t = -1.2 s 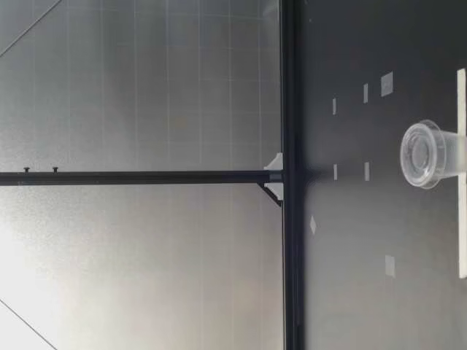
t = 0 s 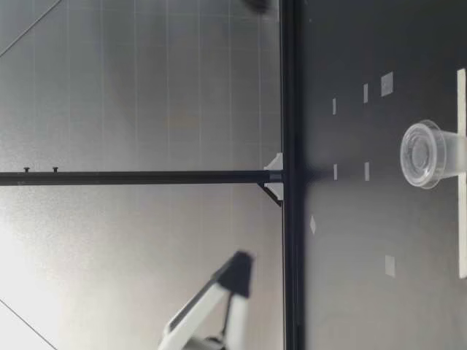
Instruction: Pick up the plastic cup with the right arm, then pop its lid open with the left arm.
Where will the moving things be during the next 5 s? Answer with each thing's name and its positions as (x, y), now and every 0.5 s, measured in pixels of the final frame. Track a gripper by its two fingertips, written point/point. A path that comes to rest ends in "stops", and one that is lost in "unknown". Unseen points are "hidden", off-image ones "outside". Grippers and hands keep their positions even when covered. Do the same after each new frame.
clear plastic cup: (436, 155) (436, 155) (436, 155) (435, 154) (434, 154) (438, 156) (390, 145) (247, 132) (207, 131) (230, 122) (184, 105)
clear plastic lid: (421, 155) (421, 155) (421, 155) (422, 156) (425, 164) (431, 171) (382, 158) (230, 139) (176, 133) (277, 106) (422, 63)
right gripper: (264, 12)/(257, 10) (384, 76)/(369, 81) (425, 101)/(406, 102) (457, 127)/(433, 122) (452, 158)/(423, 144) (463, 163)/(426, 147) (416, 151)/(388, 140) (271, 142)/(255, 130) (233, 142)/(218, 132) (258, 134)/(246, 133) (203, 121)/(208, 130)
left gripper: (247, 254)/(241, 252) (333, 202)/(326, 199) (375, 189)/(368, 186) (412, 179)/(405, 176) (432, 184)/(425, 180) (435, 183)/(427, 179) (324, 201)/(316, 199) (187, 195)/(236, 190) (123, 184)/(214, 175) (122, 185)/(203, 175) (178, 184)/(216, 177)

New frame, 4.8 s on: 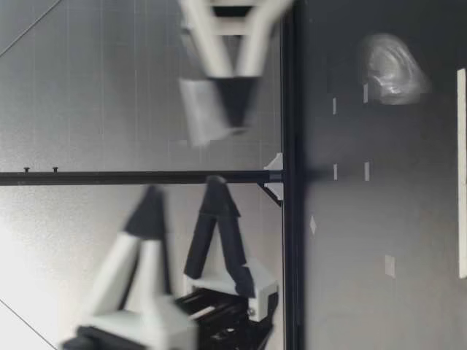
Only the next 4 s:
clear plastic cup: (214, 111) (139, 96) (147, 98) (160, 101) (165, 102) (168, 102) (171, 103) stops
clear plastic lid: (393, 70) (466, 52) stops
right gripper: (236, 126)/(236, 133) (153, 114)/(164, 125) (160, 116)/(172, 127) (175, 118)/(184, 129) (181, 119)/(190, 130) (184, 120)/(193, 130) (187, 120)/(195, 130) stops
left gripper: (154, 186)/(215, 177) (213, 182)/(217, 176) (214, 183)/(219, 177) stops

